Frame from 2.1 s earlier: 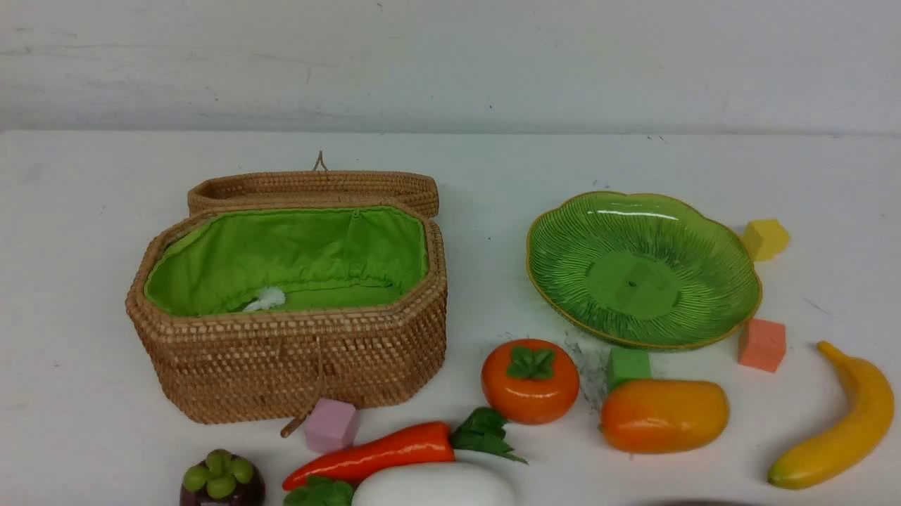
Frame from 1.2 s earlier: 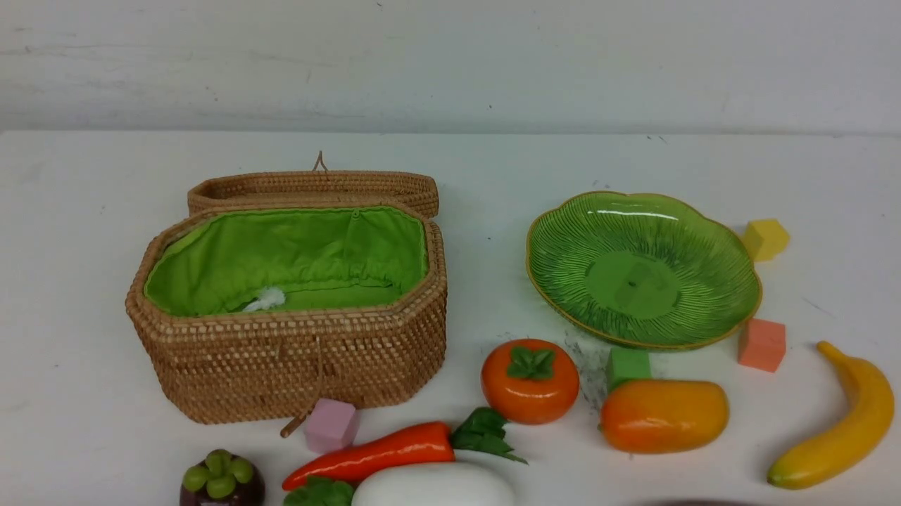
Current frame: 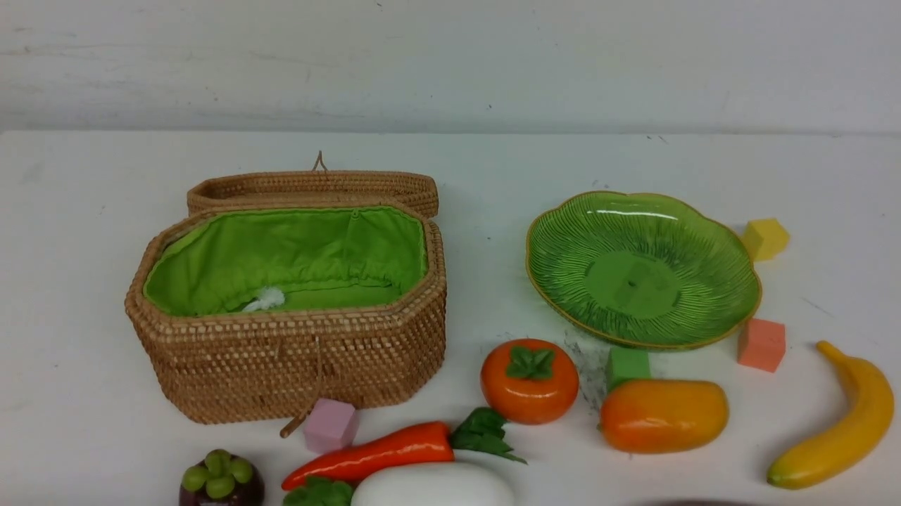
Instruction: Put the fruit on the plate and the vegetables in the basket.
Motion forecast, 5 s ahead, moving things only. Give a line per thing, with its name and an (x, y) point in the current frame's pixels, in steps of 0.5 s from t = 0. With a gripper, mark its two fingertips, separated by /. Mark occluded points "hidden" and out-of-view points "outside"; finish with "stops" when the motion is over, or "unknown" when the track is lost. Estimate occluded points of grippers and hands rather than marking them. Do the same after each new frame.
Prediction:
dark purple mangosteen: (221, 485) (221, 485) (221, 485) (221, 485) (221, 485) (221, 485) (219, 486) (217, 487) (208, 488) (174, 460) (249, 331)
robot's left gripper: outside outside outside outside/(6, 379) (1, 401)/(37, 384) (106, 468)/(142, 459) (156, 464)/(229, 467) (164, 476)/(251, 491) (182, 493)/(253, 505) (139, 475)/(219, 488) (140, 265)/(229, 273)

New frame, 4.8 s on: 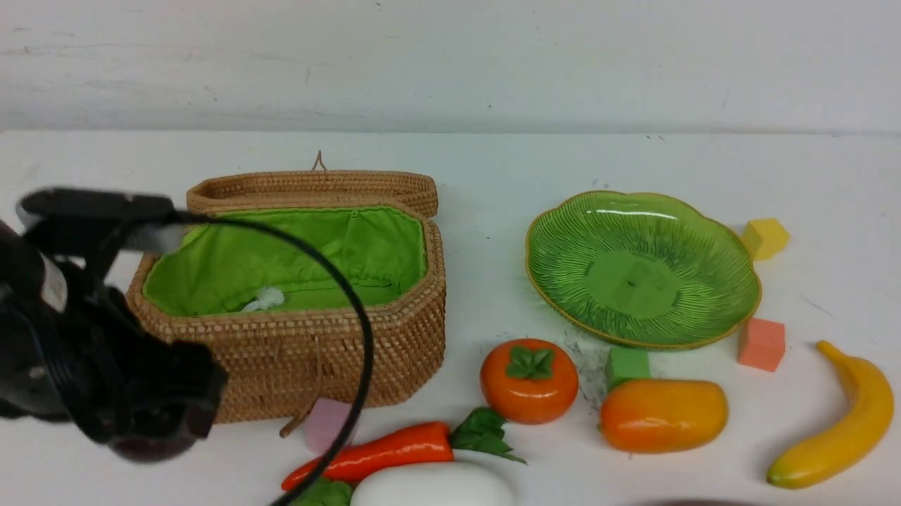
dark purple mangosteen: (152, 427) (359, 220) (532, 237) (632, 269) (633, 275) (630, 280) (613, 279) (602, 273) (611, 260) (610, 267) (605, 267)
robot's left gripper: (107, 415)/(194, 429) (296, 188)/(371, 193) (592, 247)/(654, 271) (632, 221)/(689, 250) (633, 244)/(686, 273) (610, 266)/(664, 288) (578, 275)/(638, 291) (583, 267)/(646, 282) (593, 252)/(654, 269) (592, 254)/(650, 280) (592, 247)/(652, 272)

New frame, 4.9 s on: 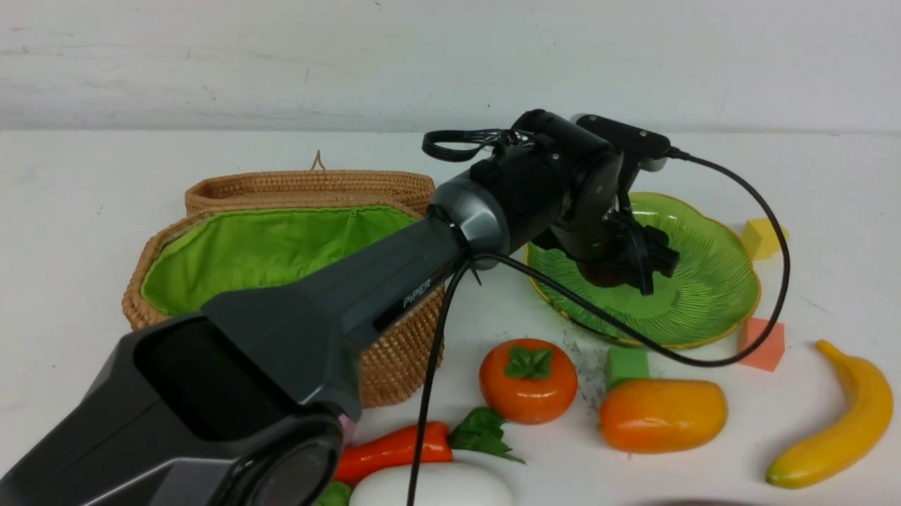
dark purple mangosteen: (605, 259) (601, 299) stops
white radish with green leaves: (415, 493) (415, 493) (415, 493) (415, 493) (415, 493) (415, 493) (415, 500) hidden (443, 498) hidden hidden
orange carrot with green leaves: (405, 448) (405, 448) (405, 448) (405, 448) (405, 448) (405, 450) (404, 455) (405, 460) (405, 467) stops
robot's left gripper: (589, 247)/(648, 272) (591, 249)/(655, 281) (563, 194)/(605, 218) (417, 281)/(445, 301) (409, 441)/outside (421, 471)/outside (414, 483)/outside outside (429, 484)/outside (439, 363)/(439, 363) (416, 465)/(441, 500)

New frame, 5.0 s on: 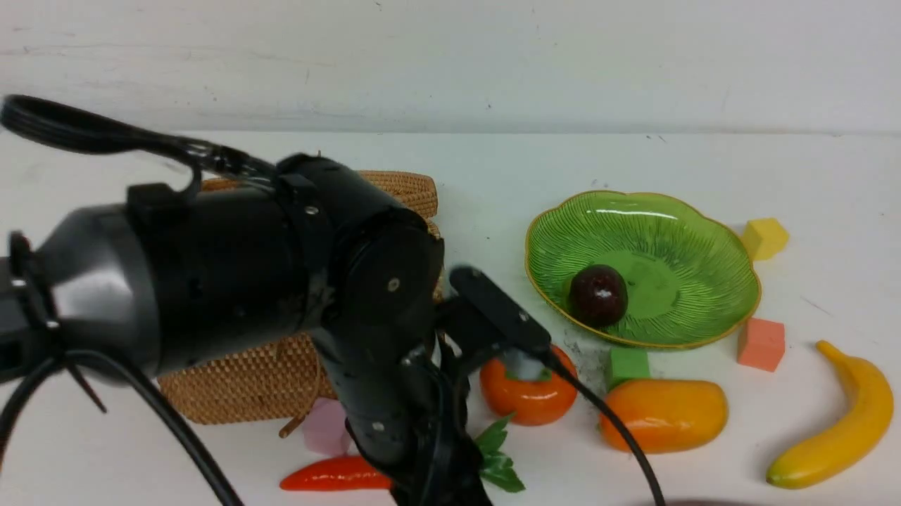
white radish with green leaves: hidden (420, 485) (424, 476) (431, 470) (430, 470) (399, 442) (287, 286) (261, 217) (291, 249) (303, 277) (313, 299)
orange carrot with green leaves: (405, 468) (390, 437) stops
robot's left gripper: (416, 465)/(441, 500) outside (473, 489)/outside (445, 425)/(492, 480) (439, 452)/(479, 503) (415, 408)/(460, 464) (303, 229)/(356, 294) (256, 151)/(303, 195) (273, 220)/(315, 260) (241, 215)/(306, 257) (375, 385)/(432, 424)

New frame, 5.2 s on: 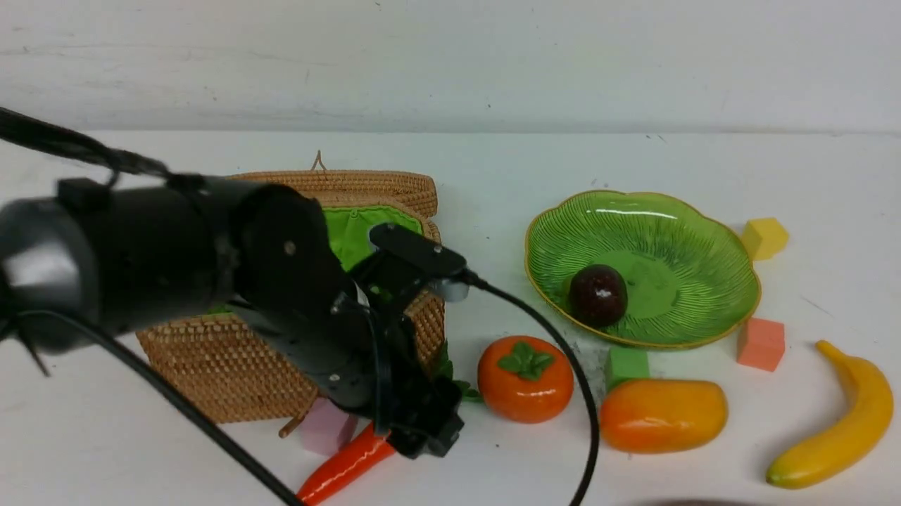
orange carrot with green leaves: (386, 433) (386, 433) (389, 439) (397, 455) (418, 440) (352, 233) (316, 215) (317, 250) hidden hidden hidden
robot's left gripper: (394, 401)/(449, 444) (380, 401)/(431, 445) (382, 427)/(432, 470) (388, 449)/(415, 478) (409, 426)/(434, 462) (341, 207)/(366, 251) (310, 210)/(328, 247) (315, 229)/(343, 275) (312, 225)/(355, 284) (292, 186)/(342, 240) (127, 205)/(165, 235)

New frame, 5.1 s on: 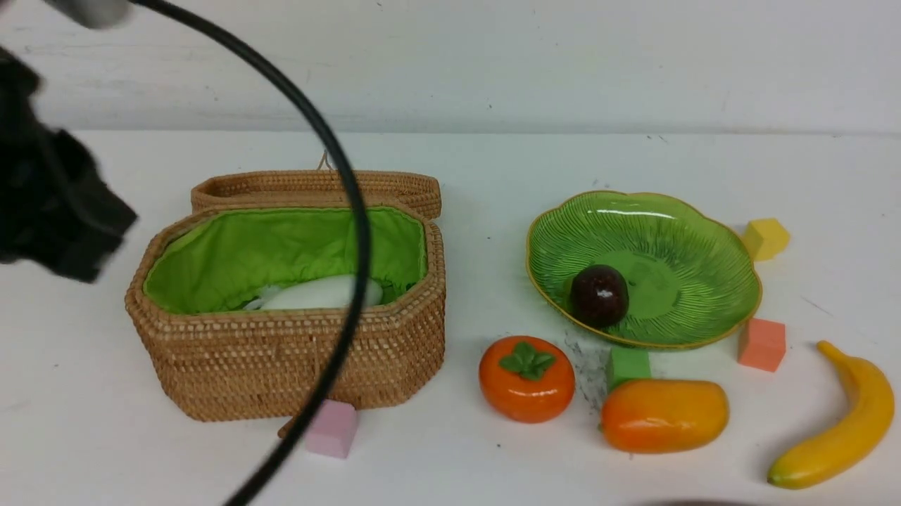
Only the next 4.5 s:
robot's left gripper: (86, 207)/(110, 224) outside (86, 388)/(86, 388) (85, 380)/(85, 380) outside outside outside outside stops

